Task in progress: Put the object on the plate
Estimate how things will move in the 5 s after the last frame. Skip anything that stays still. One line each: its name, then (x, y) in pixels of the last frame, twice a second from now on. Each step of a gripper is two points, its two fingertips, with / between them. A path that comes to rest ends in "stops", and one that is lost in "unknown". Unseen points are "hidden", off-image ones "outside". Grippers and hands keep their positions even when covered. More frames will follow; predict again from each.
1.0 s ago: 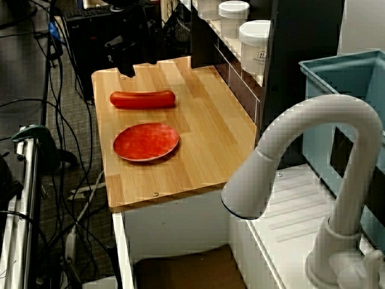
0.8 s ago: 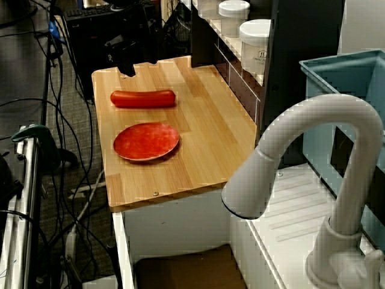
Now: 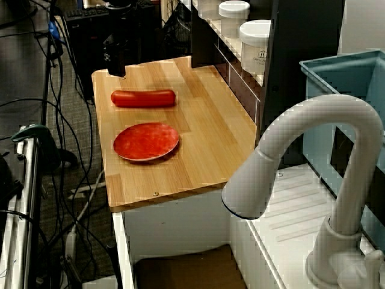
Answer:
red sausage: (143, 99) (143, 99) (144, 99) (144, 99) (145, 99) (145, 99) (140, 91) (135, 81) (131, 80) (131, 95) (130, 109)
black robot gripper: (119, 75)/(134, 63) (126, 89)/(138, 75) (131, 89)/(143, 75) (133, 94)/(145, 79) (135, 100)/(146, 86) (139, 109)/(147, 96) (133, 102)/(145, 90) (125, 90)/(141, 79) (119, 89)/(139, 78) (118, 104)/(138, 93) (117, 119)/(138, 107)

